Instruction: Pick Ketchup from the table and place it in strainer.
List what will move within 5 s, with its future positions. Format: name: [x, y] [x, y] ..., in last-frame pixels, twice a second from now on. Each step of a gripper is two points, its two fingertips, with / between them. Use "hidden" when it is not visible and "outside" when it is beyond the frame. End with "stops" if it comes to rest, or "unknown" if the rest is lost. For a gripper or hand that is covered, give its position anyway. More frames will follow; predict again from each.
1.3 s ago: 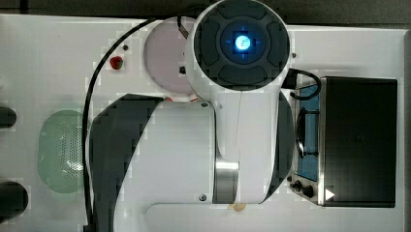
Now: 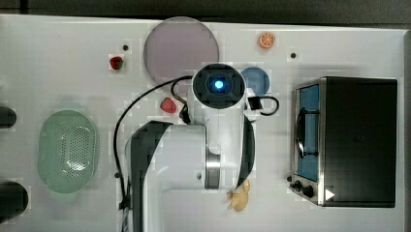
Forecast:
red ketchup bottle: hidden [202, 129] [202, 129] [203, 129] [204, 126] [207, 122] [190, 123] [161, 124] [114, 127] [86, 136] [61, 144]
gripper: [224, 141]/[194, 123] [227, 128]/[195, 128] [224, 130]/[195, 132] [222, 136]/[196, 139] [215, 141]/[197, 143] [221, 135]/[200, 137] [218, 144]/[193, 147] [175, 145]/[148, 150] [121, 146]/[95, 149] [77, 157]/[52, 157] [68, 166]/[46, 164]

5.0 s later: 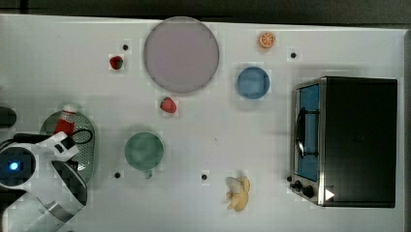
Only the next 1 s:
red ketchup bottle: [60, 144] [73, 147] [75, 147]
gripper: [67, 165]/[45, 164] [80, 168]/[50, 166] [82, 147]/[49, 138]

